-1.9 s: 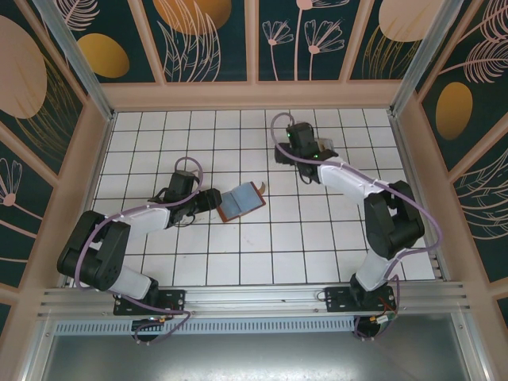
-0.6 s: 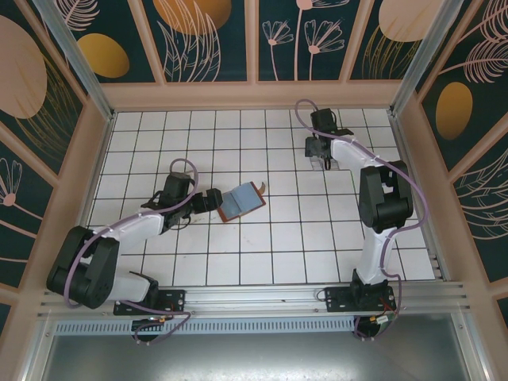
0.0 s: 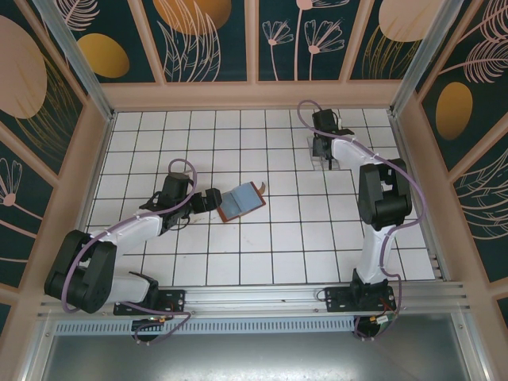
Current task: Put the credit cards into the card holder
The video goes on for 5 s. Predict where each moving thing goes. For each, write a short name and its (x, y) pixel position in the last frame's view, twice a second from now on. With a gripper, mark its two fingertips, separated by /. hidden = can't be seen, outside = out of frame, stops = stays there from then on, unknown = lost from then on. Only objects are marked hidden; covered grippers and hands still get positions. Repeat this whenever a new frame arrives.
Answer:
blue credit card: hidden hidden hidden (328, 149) (318, 148) (298, 155) (252, 188) (247, 199) (243, 202) stops
robot's left gripper: (195, 201)/(218, 196) (195, 201)/(217, 197) (194, 202)/(217, 197) (194, 201)/(217, 196) (194, 201)/(217, 196) (196, 207)/(218, 200) (204, 210)/(217, 206) (212, 211)/(218, 209) (216, 209)/(217, 209) stops
robot's right gripper: (324, 149)/(343, 149) (328, 147)/(347, 147) (336, 145)/(338, 145) (332, 145)/(333, 145) (337, 147)/(337, 147) (302, 155)/(302, 156) (258, 189)/(258, 189) (254, 196)/(254, 196) (251, 198)/(251, 198) (249, 200)/(249, 200) (255, 201)/(255, 201)

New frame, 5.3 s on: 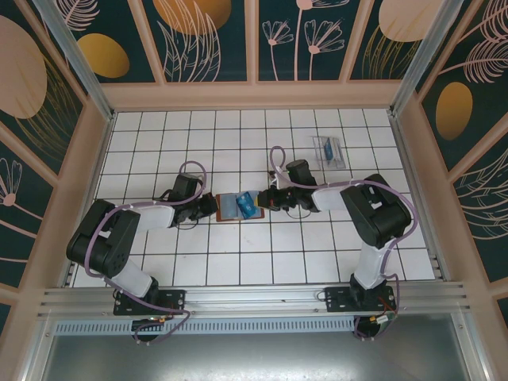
robot's left gripper: (215, 206)/(216, 206) (215, 206)/(216, 206) (213, 207)/(216, 206) (216, 196)/(222, 195) (228, 204)/(235, 201) (234, 202)/(241, 199) (231, 203)/(239, 199) (239, 201)/(243, 199) (241, 196)/(242, 196) (248, 193)/(248, 193) (232, 194)/(244, 189)

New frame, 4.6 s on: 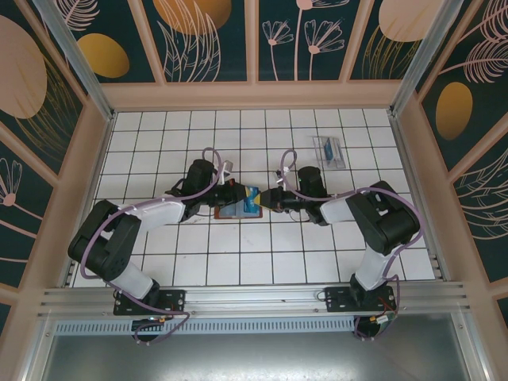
blue credit card: (251, 199) (246, 199) (244, 202) (242, 203) (241, 203) (238, 203) (238, 202) (234, 202) (232, 202) (231, 202) (227, 202)
robot's left gripper: (249, 193)/(249, 193) (221, 189)/(234, 184) (204, 206)/(214, 203) (206, 205)/(212, 203) (208, 204)/(212, 202) (209, 203)/(212, 202) (209, 203)/(212, 202) stops
robot's right gripper: (254, 200)/(256, 201) (252, 200)/(252, 200) (248, 202)/(248, 202) (246, 203)/(246, 203) (245, 204)/(245, 204) (243, 203)/(243, 203) (243, 202)/(243, 202) (238, 202)/(238, 202) (234, 198)/(238, 201) (239, 200)/(240, 200) (233, 201)/(234, 201)

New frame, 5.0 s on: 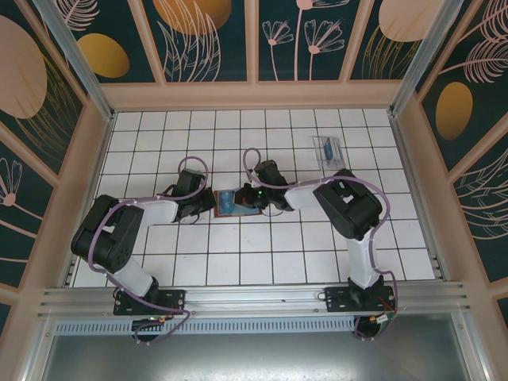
robot's right gripper: (234, 201)/(234, 201) (232, 199)/(236, 200) (240, 201)/(241, 201) (239, 202)/(239, 202) (246, 199)/(251, 200) (250, 201)/(258, 202) (254, 202)/(262, 203) (254, 205)/(259, 206) (250, 206)/(254, 207) (240, 202)/(244, 203) (225, 200)/(230, 201)

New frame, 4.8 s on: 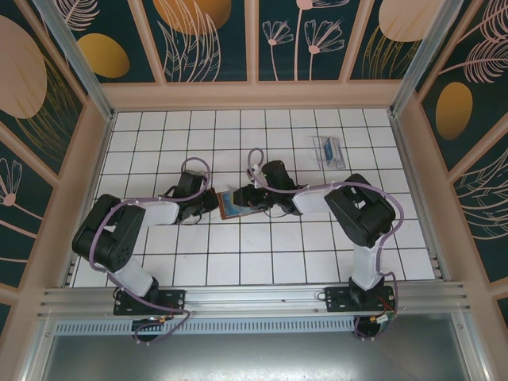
robot's left gripper: (216, 201)/(216, 201) (211, 203)/(221, 200) (204, 199)/(221, 193) (199, 200)/(218, 193) (199, 202)/(218, 196) (199, 203)/(219, 197) stops
robot's right gripper: (231, 200)/(236, 202) (225, 200)/(230, 201) (278, 148)/(295, 149) (335, 136)/(354, 140) (332, 146)/(350, 149) (335, 146)/(353, 148) (334, 150)/(352, 151) (342, 146)/(357, 147) (342, 147)/(350, 148) (341, 148)/(348, 149) (337, 148)/(345, 149)

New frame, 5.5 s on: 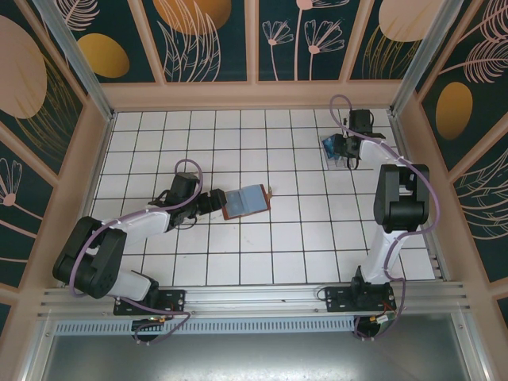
blue credit card: (331, 147) (334, 146) (333, 145) (316, 142) (310, 144) hidden hidden hidden hidden hidden hidden
robot's right gripper: (338, 148)/(342, 148) (340, 146)/(340, 146) (338, 146)/(338, 146) (321, 142)/(321, 142) (313, 147)/(313, 147) (348, 135)/(348, 135) (346, 145)/(346, 145) (336, 148)/(341, 149) (330, 146)/(341, 148) (332, 148)/(345, 150) (338, 148)/(349, 149)

